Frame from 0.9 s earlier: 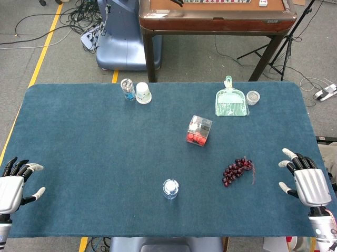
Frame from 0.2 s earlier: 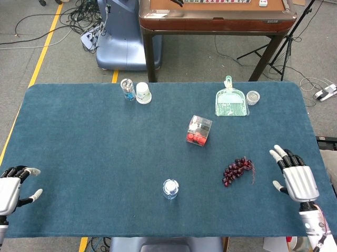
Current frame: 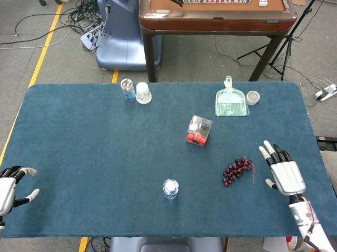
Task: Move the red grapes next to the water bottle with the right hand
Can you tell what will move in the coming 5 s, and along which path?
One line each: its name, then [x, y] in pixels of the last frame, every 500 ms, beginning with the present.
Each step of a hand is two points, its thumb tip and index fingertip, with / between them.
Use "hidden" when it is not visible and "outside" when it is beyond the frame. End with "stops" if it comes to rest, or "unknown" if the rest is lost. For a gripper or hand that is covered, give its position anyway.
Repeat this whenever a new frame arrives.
bunch of red grapes: [237, 170] [237, 170] [235, 168] [226, 167] [217, 168] [208, 168] [195, 164] [184, 164] stops
right robot hand: [266, 180]/[260, 147] [257, 172]/[246, 142] [243, 165]/[233, 142] [230, 162]/[225, 152] [219, 163]/[215, 156] [208, 164]/[204, 158] [194, 163]/[191, 158] [182, 164]/[178, 159] [178, 163]/[173, 157] [179, 165]/[167, 151] [204, 168]/[191, 150]

